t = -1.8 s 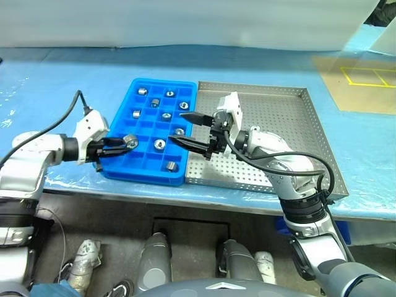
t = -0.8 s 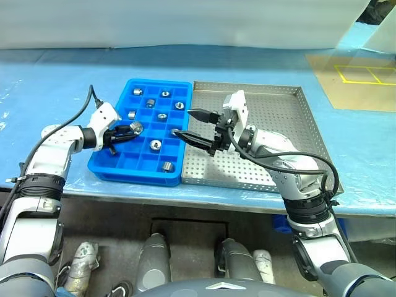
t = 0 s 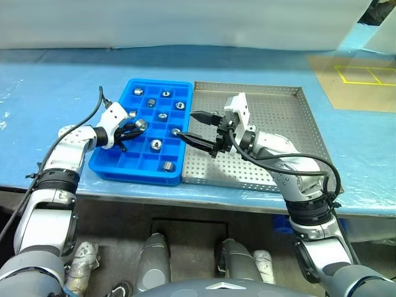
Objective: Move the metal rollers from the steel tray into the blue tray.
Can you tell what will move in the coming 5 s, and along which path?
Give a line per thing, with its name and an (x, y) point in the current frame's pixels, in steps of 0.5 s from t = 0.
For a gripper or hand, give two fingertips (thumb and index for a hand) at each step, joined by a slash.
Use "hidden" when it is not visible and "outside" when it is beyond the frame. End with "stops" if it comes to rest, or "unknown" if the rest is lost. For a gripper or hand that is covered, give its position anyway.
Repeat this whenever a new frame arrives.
metal roller: (141, 125) (141, 128) (140, 129) (138, 131) (136, 132) (133, 133) (131, 134) (129, 136) (127, 137) stops
metal roller: (251, 129) (252, 130) (250, 129) (248, 129) (246, 128) (244, 128) (242, 128) (239, 128) (238, 127) stops
left gripper: (139, 124)/(143, 131) (135, 119)/(146, 134) (160, 115)/(171, 129) (184, 111)/(197, 124) (203, 110)/(216, 122) (205, 110)/(214, 128) (207, 111)/(212, 134) (208, 112)/(210, 134) (206, 113)/(208, 132) (203, 113)/(206, 128) (202, 113)/(205, 124)
right gripper: (189, 114)/(176, 134) (191, 114)/(178, 134) (207, 120)/(193, 138) (223, 126)/(209, 143) (235, 133)/(220, 150) (238, 139)/(222, 155) (241, 145)/(224, 160) (243, 148)/(225, 162) stops
human hand: outside outside outside outside outside outside (35, 128)/(36, 106) (36, 132)/(34, 110) (28, 131)/(26, 108) (21, 136)/(17, 112) (11, 142)/(10, 118)

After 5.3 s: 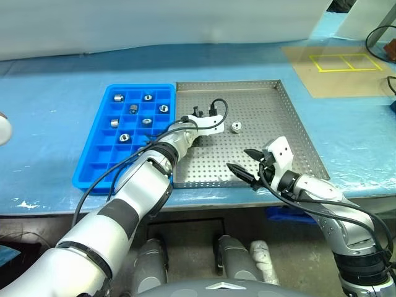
metal roller: (124, 138) (125, 137) (131, 135) (137, 132) (140, 131) (141, 131) (142, 130) (138, 131) (129, 135) (120, 139) (111, 144)
metal roller: hidden hidden (182, 113) (150, 135) (130, 160) (133, 163) (132, 162) (129, 164) (120, 168) (112, 174) (106, 181)
metal roller: (236, 127) (237, 127) (244, 128) hidden (252, 130) (252, 130) (252, 130) hidden (241, 127) hidden hidden
left gripper: (202, 113)/(205, 124) (203, 107)/(207, 116) (188, 109)/(189, 114) (151, 130)/(151, 135) (131, 155)/(131, 161) (135, 157)/(136, 164) (146, 134)/(150, 146) (202, 101)/(211, 115) (226, 114)/(239, 127) (223, 117)/(238, 134) (222, 114)/(231, 135)
right gripper: (244, 150)/(226, 164) (238, 147)/(221, 161) (228, 138)/(213, 155) (213, 138)/(200, 156) (199, 140)/(188, 159) (197, 142)/(186, 161) (199, 139)/(188, 158) (211, 129)/(196, 148) (244, 121)/(224, 138) (281, 140)/(258, 151) (277, 146)/(253, 157)
human hand: (0, 142)/(7, 118) outside outside outside outside outside outside outside (0, 151)/(15, 134) (4, 163)/(34, 142) (24, 167)/(42, 145)

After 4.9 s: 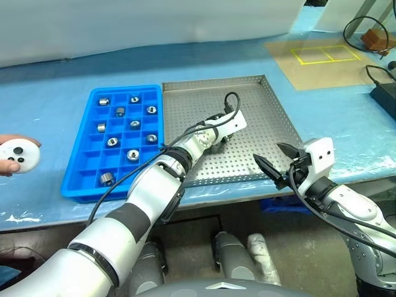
metal roller: (113, 142) (103, 148) (97, 152) (91, 155) (91, 156) (92, 156) (92, 156) (101, 152) (123, 142) (145, 132) (146, 130)
metal roller: (107, 179) (100, 187) (95, 192) (90, 196) (90, 197) (91, 196) (91, 196) (98, 191) (117, 178) (135, 165) (136, 162)
metal roller: hidden hidden hidden hidden hidden hidden hidden hidden hidden (139, 137) (131, 145)
left gripper: (222, 114)/(233, 134) (220, 114)/(225, 136) (213, 112)/(220, 133) (206, 109)/(216, 129) (204, 111)/(213, 128) (206, 116)/(214, 128) (205, 116)/(213, 127) (194, 117)/(200, 127) (169, 123)/(172, 135) (144, 130)/(143, 142) (132, 140)/(130, 152)
right gripper: (277, 144)/(253, 155) (277, 157)/(252, 166) (277, 159)/(252, 168) (277, 160)/(252, 168) (275, 159)/(251, 168) (273, 158)/(250, 167) (272, 156)/(248, 165) (260, 148)/(238, 159) (236, 134)/(219, 148) (213, 120)/(199, 138) (196, 121)/(185, 141)
human hand: (19, 166)/(41, 145) (42, 168)/(47, 144) outside outside outside outside outside outside outside outside outside

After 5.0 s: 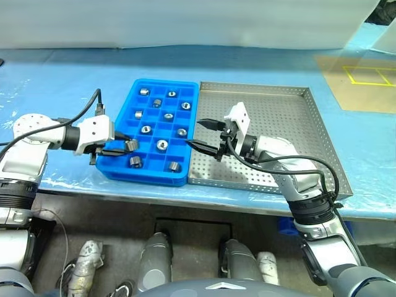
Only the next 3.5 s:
metal roller: (131, 145) (114, 142) (111, 132) (114, 137) (116, 142) hidden hidden hidden
left gripper: (132, 140)/(130, 152) (115, 137)/(112, 149) (112, 127)/(113, 137) (116, 128)/(117, 142) (120, 129)/(122, 147) (136, 129)/(138, 148) (159, 129)/(162, 147) (174, 123)/(179, 141)
right gripper: (196, 121)/(185, 141) (193, 123)/(181, 143) (184, 124)/(172, 145) (187, 125)/(175, 145) (190, 125)/(178, 145) (193, 126)/(181, 146) (198, 127)/(187, 147) (202, 126)/(192, 147)

